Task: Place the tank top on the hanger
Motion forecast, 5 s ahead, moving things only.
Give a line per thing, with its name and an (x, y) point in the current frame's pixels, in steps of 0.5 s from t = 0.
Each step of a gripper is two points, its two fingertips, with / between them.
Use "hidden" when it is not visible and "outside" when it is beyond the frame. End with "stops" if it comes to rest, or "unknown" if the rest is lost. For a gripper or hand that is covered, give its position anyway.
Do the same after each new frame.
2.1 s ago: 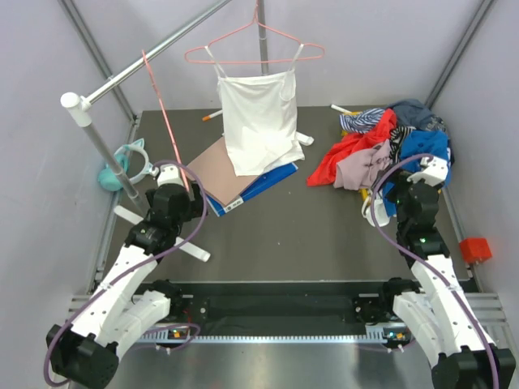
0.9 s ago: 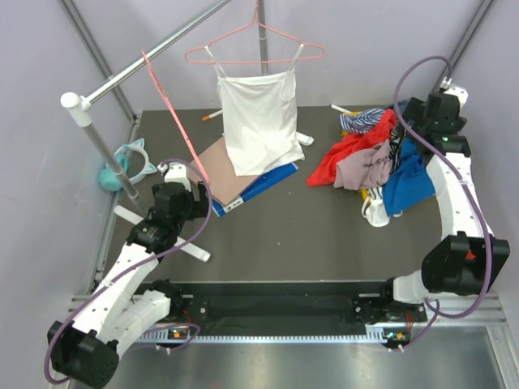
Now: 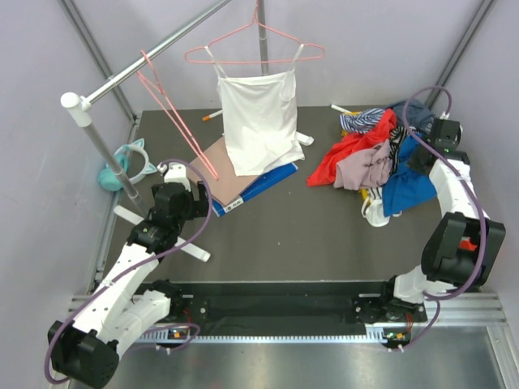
blue tank top: (412, 176) (419, 144) (335, 141) (262, 154) (302, 199) (302, 199) (302, 199) (300, 203) (295, 211) stops
pink wire hanger: (174, 119) (171, 120) (172, 120) (173, 120) (172, 118) (172, 113) (169, 110) stops
robot's left gripper: (176, 202)/(205, 200) (176, 201)/(205, 199) (177, 202)/(205, 199) (176, 202)/(204, 199) (192, 207)/(219, 208) (205, 214)/(231, 215) (216, 225)/(242, 225) (231, 208)/(256, 208) (222, 207)/(248, 206) (242, 228)/(265, 226) (244, 224)/(265, 221)
robot's right gripper: (413, 167)/(413, 167) (447, 101)/(447, 101) (307, 76)/(307, 76) (296, 122)/(303, 120) (298, 177)/(321, 177) (288, 186)/(311, 185) (301, 187)/(302, 187) (274, 187)/(274, 187) (260, 218)/(278, 211) (317, 180)/(337, 182) (313, 194)/(333, 196)

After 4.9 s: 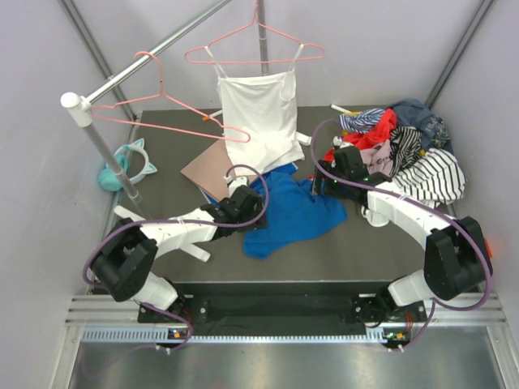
blue tank top: (291, 212) (291, 212) (291, 212) (291, 205) (293, 183) (278, 209) (276, 211) (276, 210) (276, 210) (276, 216) (277, 228)
pink wire hanger: (168, 110) (170, 111) (171, 114) (170, 116) (166, 114) (167, 111) (163, 118) (163, 123) (164, 126) (150, 132) (162, 121)
robot's left gripper: (243, 225)/(265, 221) (247, 220)/(264, 218) (258, 215)/(258, 215) (246, 198)/(246, 198) (221, 162)/(221, 162) (206, 212)/(206, 212) (203, 222)/(203, 222) (200, 221)/(200, 221) (192, 207)/(192, 207) (182, 208)/(182, 208) (189, 219)/(218, 217)
robot's right gripper: (312, 189)/(331, 191) (319, 196)/(337, 198) (326, 205)/(337, 206) (332, 197)/(332, 197) (343, 131)/(344, 131) (319, 200)/(339, 203) (323, 201)/(341, 206) (331, 208)/(339, 210) (339, 177)/(339, 177) (355, 211)/(356, 211) (355, 228)/(375, 235)

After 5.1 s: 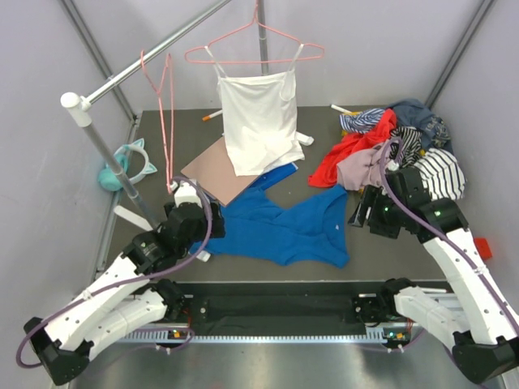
pink wire hanger: (165, 118) (169, 119) (172, 121) (170, 119) (174, 116) (173, 116) (190, 112) (199, 110) (243, 140) (263, 169) (273, 180)
robot's left gripper: (193, 221)/(222, 220) (227, 211)/(254, 218) (272, 200)/(299, 215) (222, 116)/(262, 117) (160, 115)/(196, 106) (183, 122)/(193, 119) (188, 109)/(188, 109) (199, 112)/(199, 112) (236, 148)/(236, 148) (262, 180)/(262, 180) (268, 186)/(268, 186)
robot's right gripper: (351, 222)/(370, 229) (338, 198)/(356, 205) (336, 190)/(353, 196) (338, 194)/(356, 200) (339, 198)/(356, 205) (339, 198)/(355, 205) (336, 195)/(353, 202) (335, 193)/(352, 200) (322, 161)/(340, 152) (308, 158)/(317, 140) (295, 169)/(298, 155)

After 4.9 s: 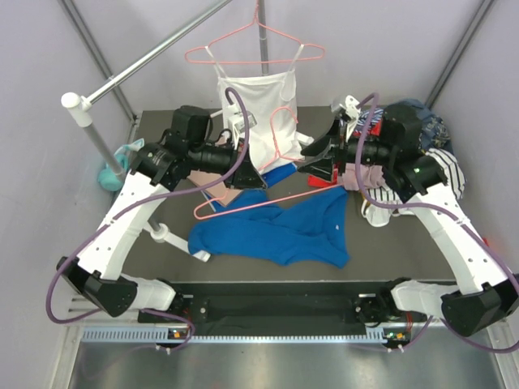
blue tank top: (277, 230) (277, 230) (277, 230) (277, 230) (277, 230) (277, 230) (277, 230) (277, 230) (275, 226) (269, 222) (266, 221)
pink wire hanger: (272, 179) (283, 185) (304, 177) (373, 170) (395, 179) (401, 186) (399, 190) (389, 195) (373, 199) (358, 200) (343, 200)
robot's left gripper: (267, 186)/(267, 186) (273, 186)/(273, 186) (243, 153)/(267, 163) (230, 159)/(258, 164) (303, 185)/(322, 196) (323, 191)/(340, 200) (326, 184)/(344, 193) (330, 193)/(330, 193) (296, 176)/(296, 176) (288, 176)/(288, 176) (285, 172)/(285, 172)
robot's right gripper: (296, 167)/(300, 153) (290, 168)/(290, 168) (311, 163)/(311, 163) (374, 155)/(374, 155) (406, 165)/(406, 165) (410, 173)/(410, 173) (407, 181)/(407, 181) (400, 185)/(400, 185) (375, 191)/(375, 191) (354, 189)/(354, 189) (342, 188)/(342, 188)

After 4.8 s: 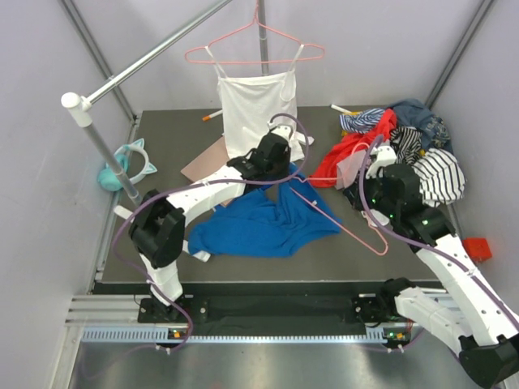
blue tank top: (267, 221) (264, 220) (262, 220) (260, 220) (248, 220) (242, 222) (241, 226) (239, 229) stops
pink wire hanger: (346, 201) (337, 197) (332, 193) (319, 191) (305, 188) (300, 190) (295, 197) (286, 201) (278, 205) (249, 216) (217, 209)
robot's left gripper: (286, 173)/(286, 173) (286, 173)/(286, 173) (275, 169)/(297, 175) (264, 149)/(282, 160) (285, 157)/(295, 172) (289, 166)/(294, 176) (291, 179)/(291, 179) (287, 185)/(288, 186) (283, 190)/(283, 190) (255, 207)/(255, 207) (218, 193)/(218, 193)
robot's right gripper: (345, 190)/(345, 190) (337, 186)/(337, 186) (336, 182)/(336, 182) (321, 187)/(321, 187) (308, 178)/(308, 178) (306, 181)/(306, 181) (303, 185)/(303, 185) (295, 189)/(295, 189) (290, 188)/(289, 187) (303, 171)/(309, 164) (287, 183)/(298, 177)

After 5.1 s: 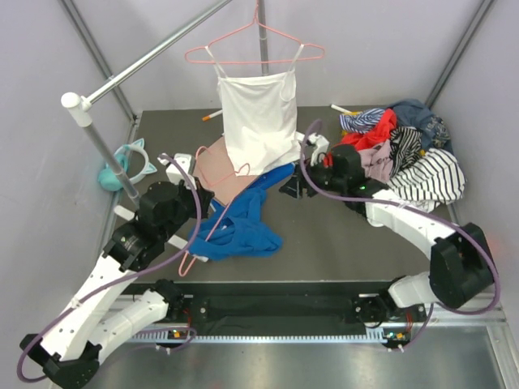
blue tank top: (237, 231) (235, 231) (235, 231) (278, 213) (280, 223) (277, 227) (277, 227) (278, 223) (280, 210) (281, 204) (281, 203)
pink wire hanger: (211, 207) (205, 214) (206, 212) (232, 197) (233, 206) (226, 209) (226, 211) (225, 212) (234, 209) (238, 210) (239, 209)
robot's left gripper: (212, 193)/(212, 193) (203, 199)/(203, 199) (205, 198)/(205, 198) (234, 184)/(234, 184) (237, 195)/(237, 195) (229, 194)/(229, 194) (228, 196)/(228, 196) (226, 197)/(226, 197) (238, 196)/(238, 196) (240, 200)/(240, 200) (243, 201)/(243, 201)
robot's right gripper: (279, 189)/(291, 183) (252, 214)/(265, 208) (255, 215)/(255, 215) (311, 187)/(311, 187) (293, 200)/(307, 197) (266, 216)/(279, 211) (260, 219)/(273, 213) (278, 211)/(278, 211) (295, 183)/(295, 183) (299, 169)/(299, 169) (292, 166)/(292, 166)

